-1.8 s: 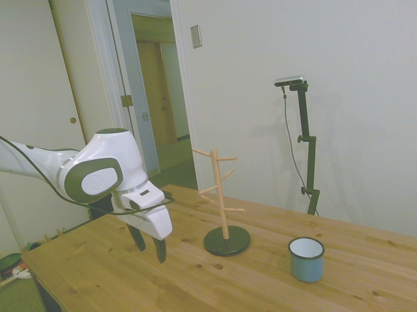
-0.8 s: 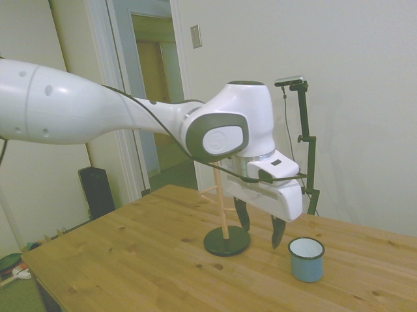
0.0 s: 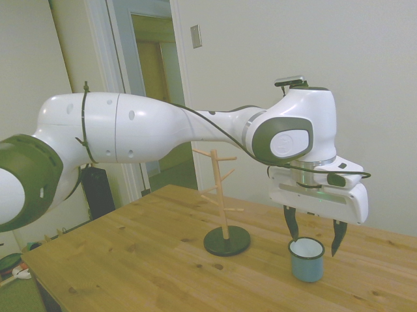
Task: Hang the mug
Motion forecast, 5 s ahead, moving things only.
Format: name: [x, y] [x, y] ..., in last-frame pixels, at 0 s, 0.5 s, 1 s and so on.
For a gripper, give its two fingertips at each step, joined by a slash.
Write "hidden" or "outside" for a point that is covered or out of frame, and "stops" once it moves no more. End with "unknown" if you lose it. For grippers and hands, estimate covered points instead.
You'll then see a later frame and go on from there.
blue enamel mug: [306, 259] [306, 259] [306, 259] [306, 259] [306, 259] [306, 259] [303, 258] [299, 257] [287, 238] [264, 200] [249, 182]
gripper: [335, 252]/[300, 239] [353, 253]/[316, 242] [350, 260]/[314, 248] [339, 256]/[306, 246] [335, 262]/[303, 251] [333, 263]/[302, 252] [323, 262]/[307, 257] [316, 259]/[311, 257] [311, 248]/[311, 248] [281, 199]/[281, 199] [268, 185]/[268, 185]

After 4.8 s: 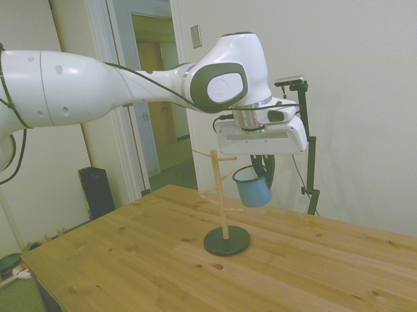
blue enamel mug: [252, 187] [245, 176] [237, 166] [231, 162] [232, 171] [229, 169] [225, 166] [212, 166] [212, 170] [214, 173] [218, 174]
gripper: [270, 186]/[270, 186] [261, 177]/[261, 177] [254, 163]/[254, 163] [248, 159]/[248, 159] [249, 169]/[249, 169] [247, 167]/[247, 167] [241, 164]/[241, 164] [228, 162]/[228, 162] [227, 168]/[227, 168] [229, 171]/[229, 171] [230, 172]/[230, 172]

